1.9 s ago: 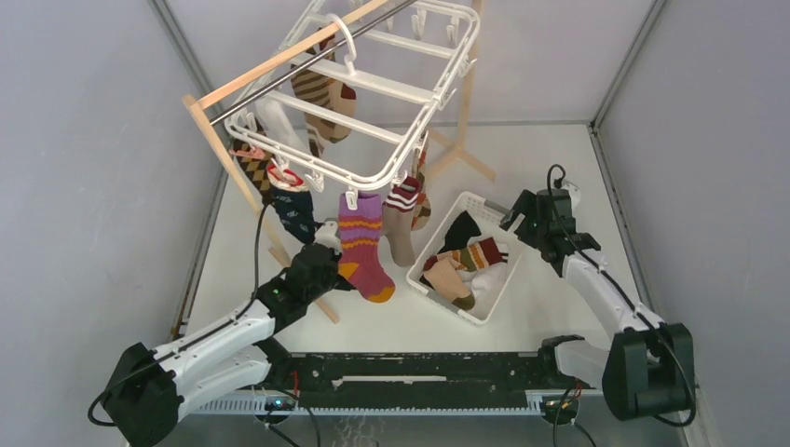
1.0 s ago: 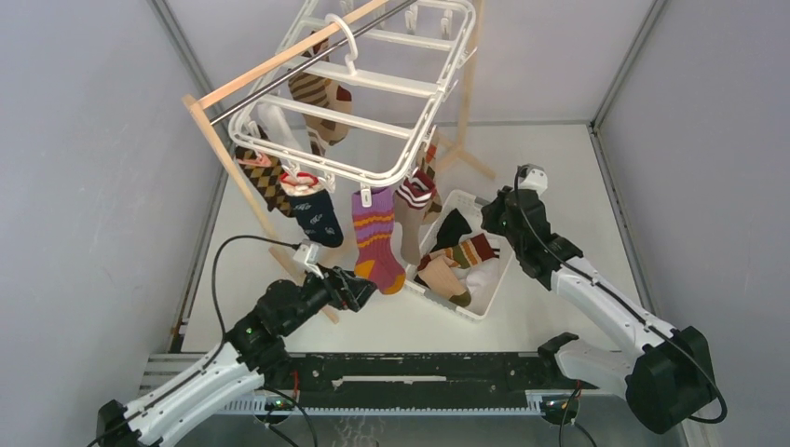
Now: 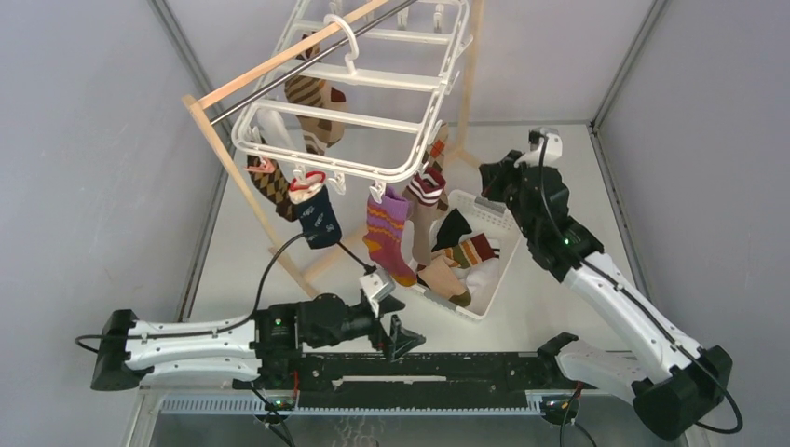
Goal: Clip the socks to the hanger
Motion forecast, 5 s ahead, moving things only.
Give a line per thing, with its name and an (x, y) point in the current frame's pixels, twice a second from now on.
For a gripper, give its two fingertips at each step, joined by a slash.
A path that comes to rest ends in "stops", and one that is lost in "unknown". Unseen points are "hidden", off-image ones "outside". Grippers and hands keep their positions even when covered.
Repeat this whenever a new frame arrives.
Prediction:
robot's left gripper: (405, 305)/(425, 336) (445, 224)/(480, 257) (422, 176)/(463, 198) (346, 177)/(390, 186) (326, 181)/(370, 185) (333, 184)/(377, 190) (337, 185)/(380, 192) (339, 187)/(382, 195) (338, 188)/(380, 195) (350, 189)/(390, 203) (396, 177)/(428, 201)
robot's right gripper: (483, 166)/(483, 166) (479, 144)/(479, 144) (495, 139)/(495, 139) (487, 134)/(491, 135) (446, 154)/(459, 148) (420, 172)/(442, 157) (390, 185)/(425, 160) (387, 160)/(422, 137) (406, 146)/(407, 145) (416, 144)/(417, 144) (423, 149)/(423, 149)

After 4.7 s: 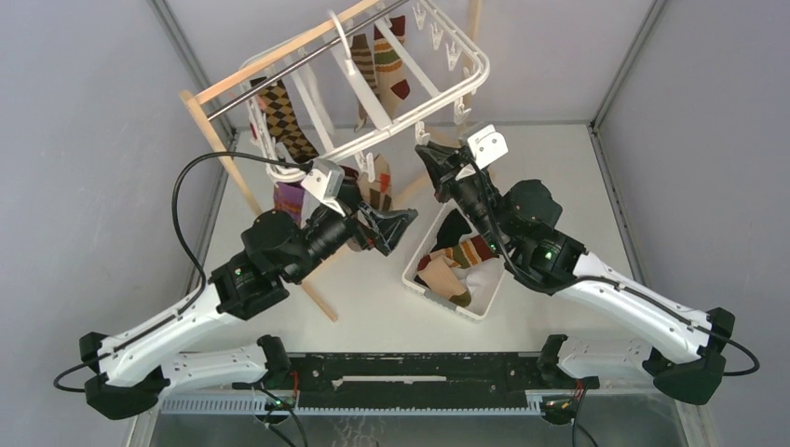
robot's left gripper: (382, 187)/(415, 209) (397, 164)/(428, 188) (352, 203)/(384, 213) (359, 218)/(394, 227) (362, 217)/(397, 226) (368, 219)/(402, 229) (371, 218)/(404, 228) (375, 219)/(408, 230) (374, 218)/(406, 230) (375, 222)/(407, 233) (374, 227)/(406, 244)
robot's right gripper: (422, 144)/(422, 144) (427, 150)/(428, 150) (442, 148)/(442, 148) (427, 158)/(447, 146) (419, 159)/(453, 138) (419, 153)/(451, 134) (416, 149)/(447, 130) (417, 140)/(446, 124) (416, 137)/(442, 122) (425, 130)/(428, 128) (427, 134)/(427, 134)

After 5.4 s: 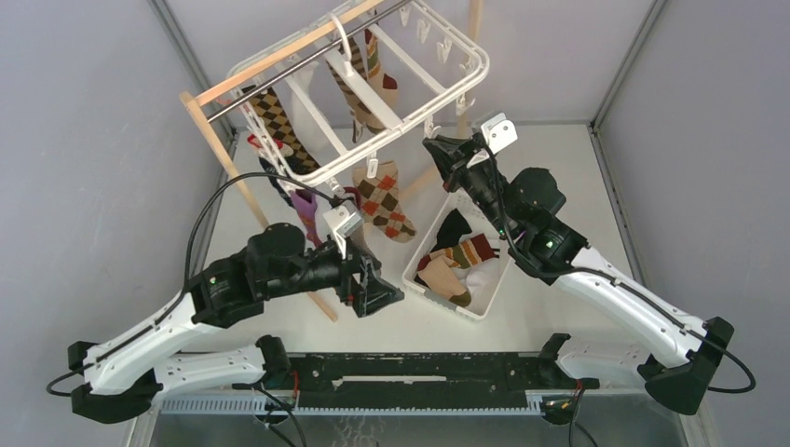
white plastic clip hanger: (359, 84) (358, 85) (358, 85) (357, 85) (362, 84) (369, 82) (374, 78) (365, 78) stops
robot's left gripper: (382, 265)/(403, 293) (406, 247)/(421, 279) (391, 184)/(424, 208) (407, 152)/(448, 175) (395, 141)/(439, 158) (402, 144)/(445, 160) (400, 137)/(438, 150) (406, 134)/(439, 143) (398, 133)/(430, 142) stops
robot's right gripper: (429, 138)/(429, 138) (429, 139)/(430, 139) (428, 142)/(429, 142) (427, 147)/(427, 147) (429, 149)/(429, 149) (435, 153)/(436, 152) (434, 153)/(434, 152) (431, 165)/(431, 165) (427, 165)/(446, 151) (401, 167)/(427, 146) (400, 156)/(427, 137)

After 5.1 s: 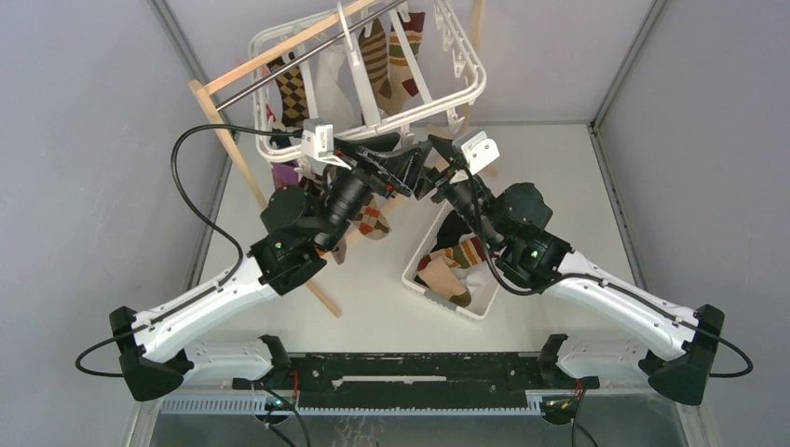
robot's left gripper: (398, 133)/(428, 141) (398, 133)/(428, 140) (397, 132)/(427, 139) (397, 132)/(426, 138) (397, 134)/(427, 141) (383, 138)/(413, 143) (401, 143)/(431, 150) (406, 141)/(423, 145) (411, 141)/(412, 141) stops
robot's right gripper: (399, 155)/(426, 136) (399, 146)/(423, 130) (394, 144)/(419, 129) (394, 140)/(412, 129) (399, 137)/(400, 136) (416, 142)/(417, 141) (412, 153)/(413, 152) (406, 159)/(406, 158) (406, 160)/(407, 159) (401, 166)/(417, 152) (408, 161)/(409, 160)

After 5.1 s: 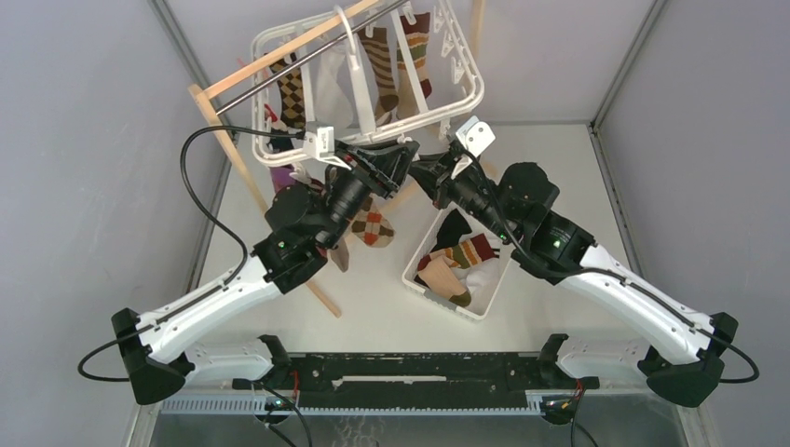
robot's right gripper: (408, 161)/(409, 160) (406, 163)/(407, 162) (407, 164)/(408, 163) (430, 175)/(452, 159) (473, 212)/(501, 210) (454, 251)/(476, 250) (464, 240)/(491, 242) (474, 248)/(474, 248) (488, 214)/(488, 214) (458, 237)/(458, 237) (467, 214)/(496, 209)

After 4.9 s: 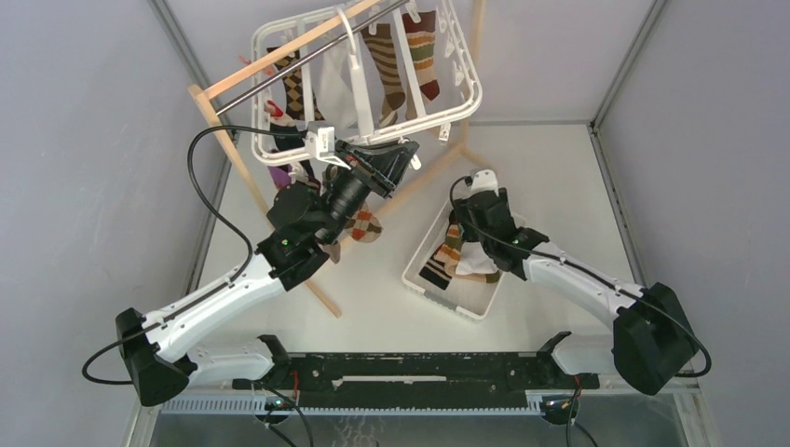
beige striped sock with maroon cuff: (460, 253) (460, 253) (460, 252) (461, 230) (455, 233) (439, 224) (433, 222) (431, 219) (432, 214) (432, 208) (433, 205)
robot's right gripper: (464, 221)/(492, 214) (451, 230)/(478, 226) (459, 232)/(460, 232) (456, 213)/(456, 213) (453, 214)/(454, 213) (429, 209)/(429, 209) (425, 199)/(426, 199) (424, 189)/(424, 189) (426, 189)/(426, 188) (425, 184)/(425, 183) (427, 180)/(427, 180)

